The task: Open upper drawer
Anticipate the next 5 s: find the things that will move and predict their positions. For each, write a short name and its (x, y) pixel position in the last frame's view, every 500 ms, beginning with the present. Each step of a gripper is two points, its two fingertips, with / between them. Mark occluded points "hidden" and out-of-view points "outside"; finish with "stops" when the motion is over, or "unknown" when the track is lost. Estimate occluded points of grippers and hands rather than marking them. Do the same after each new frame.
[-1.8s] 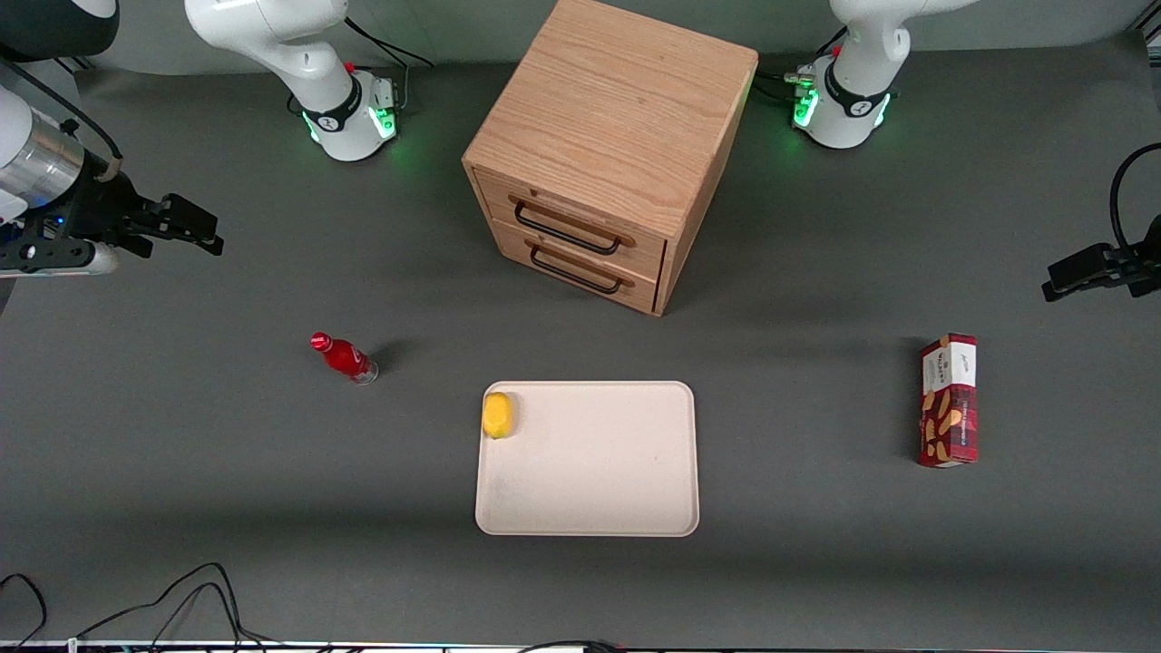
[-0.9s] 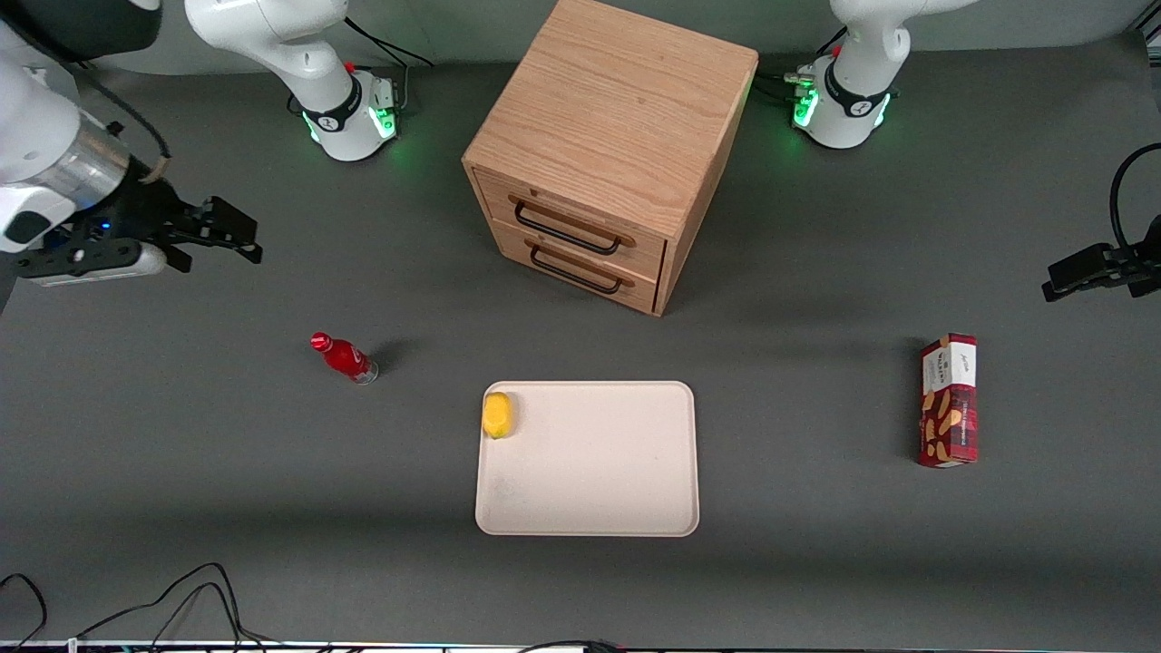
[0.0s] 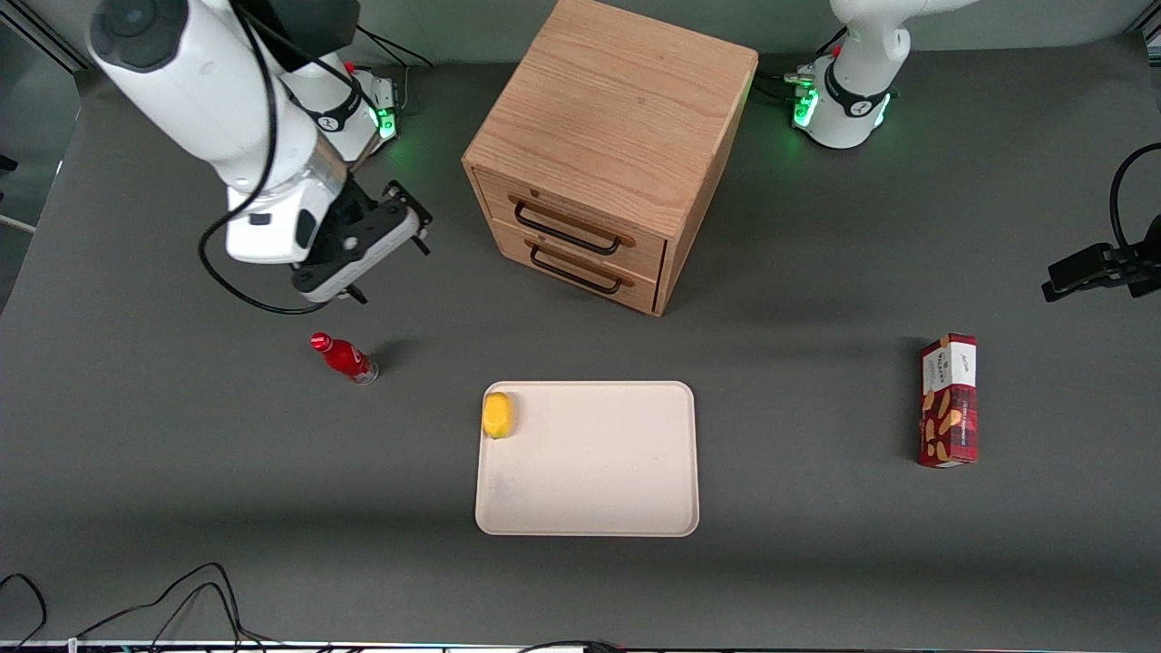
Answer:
gripper: (366, 298)/(424, 253) (447, 326)/(489, 270) (533, 311)/(553, 252) (555, 294)/(570, 236) (550, 293)/(567, 235) (550, 289)/(566, 232) (551, 287)/(567, 231) (553, 283)/(569, 227) (553, 284)/(569, 228) (556, 291)/(572, 236) (558, 294)/(574, 239)

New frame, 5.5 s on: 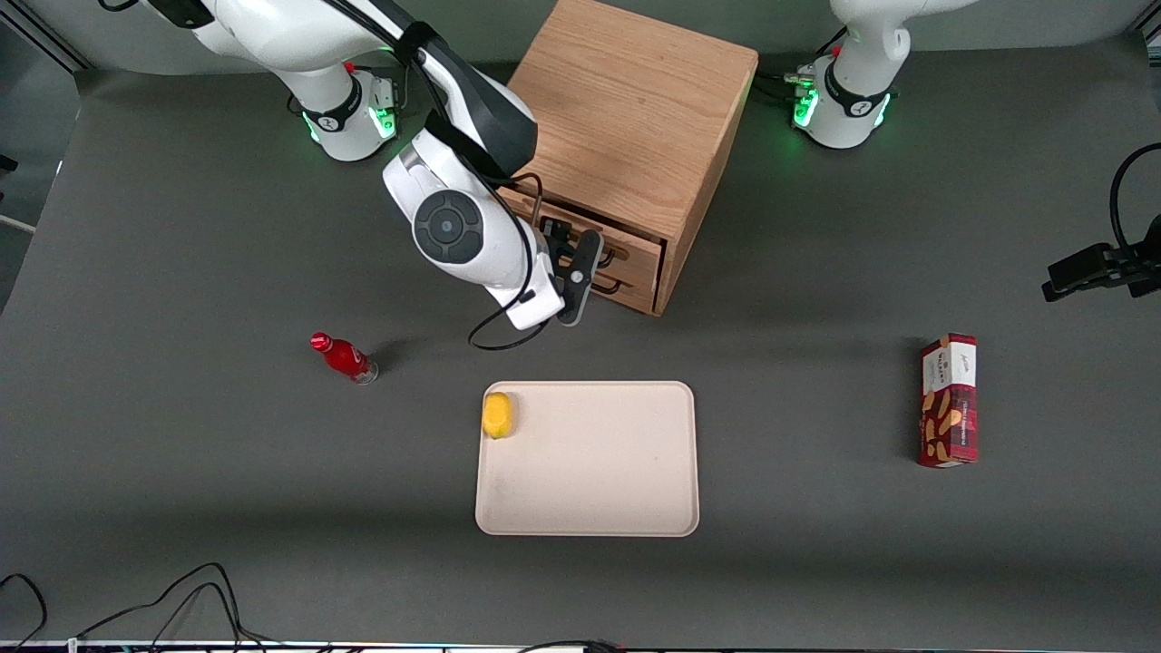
wooden upper drawer with black handle: (597, 167) (593, 175) (588, 186) (583, 198) (578, 208) (574, 215) (569, 222) (565, 230) (561, 239) (556, 249) (554, 254)
gripper: (554, 305)/(571, 251) (551, 313)/(569, 259) (542, 326)/(559, 272) (536, 338)/(553, 283) (526, 350)/(543, 295) (523, 358)/(540, 302) (520, 369)/(538, 312) (516, 379)/(533, 323) (510, 389)/(527, 333) (504, 397)/(521, 341) (502, 405)/(520, 348)

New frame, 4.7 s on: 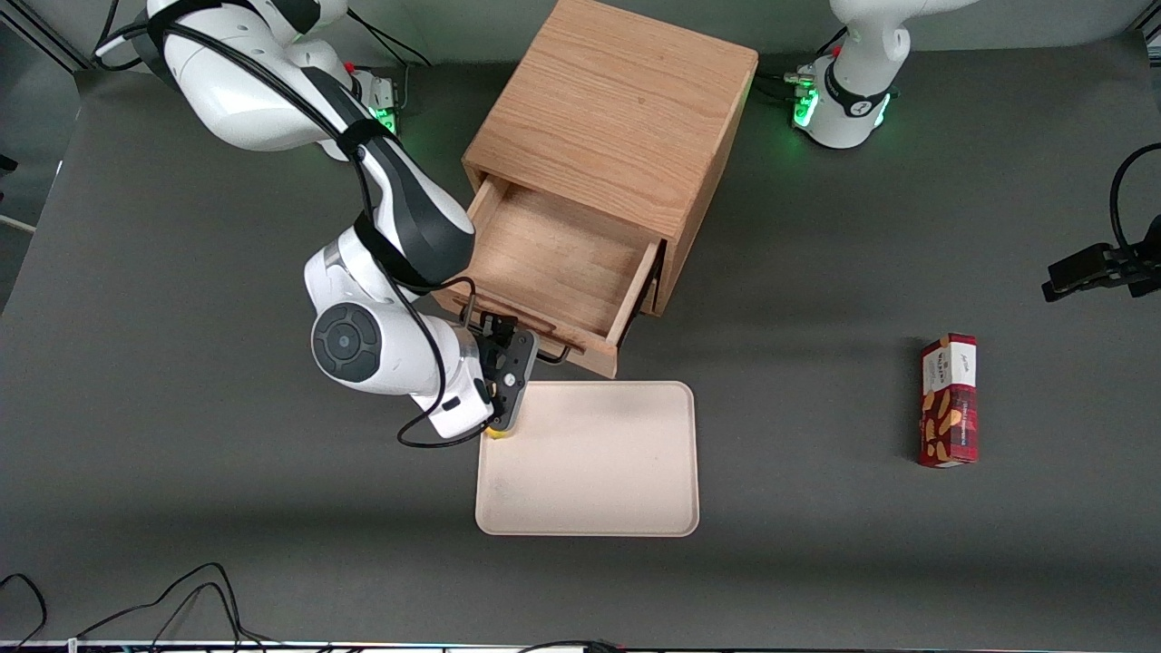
wooden upper drawer with black handle: (555, 252) (553, 255) (550, 262) (546, 272) (541, 282) (537, 290) stops
gripper: (502, 401)/(520, 344) (502, 408)/(521, 351) (497, 417)/(517, 360) (489, 427)/(510, 369) (478, 435)/(500, 377) (473, 443)/(497, 385) (458, 456)/(485, 398) (419, 442)/(449, 379) (338, 365)/(392, 313) (255, 267)/(318, 228) (183, 260)/(245, 244)

